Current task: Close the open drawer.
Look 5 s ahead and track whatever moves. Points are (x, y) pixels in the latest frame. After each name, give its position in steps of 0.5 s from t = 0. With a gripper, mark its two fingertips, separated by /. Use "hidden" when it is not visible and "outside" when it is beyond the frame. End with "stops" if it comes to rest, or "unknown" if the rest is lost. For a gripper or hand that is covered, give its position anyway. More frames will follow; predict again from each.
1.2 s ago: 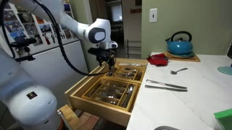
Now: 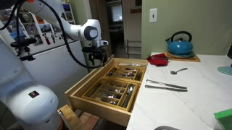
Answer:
wooden cutlery drawer: (109, 87) (109, 87) (109, 87) (109, 87) (109, 87) (109, 87) (109, 87) (109, 87) (109, 87) (109, 87) (114, 87)
gripper: (104, 66)/(94, 65) (93, 65)/(88, 66) (90, 64)/(90, 64) (93, 66)/(93, 66) (96, 68)/(95, 68) (96, 66)/(95, 67) (95, 66)/(95, 66) (94, 67)/(93, 67) (95, 70)/(95, 70) (95, 69)/(95, 69) (99, 70)/(99, 70)

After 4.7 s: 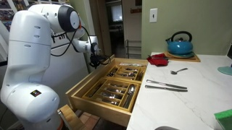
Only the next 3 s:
wooden cutlery drawer: (110, 87) (117, 88) (128, 89) (140, 91) hidden hidden hidden
gripper: (96, 69)/(96, 69) (103, 71)/(103, 71) (113, 75)/(112, 75) (122, 78)/(122, 78) (127, 78)/(127, 78) (125, 71)/(120, 72) (125, 60)/(114, 61)

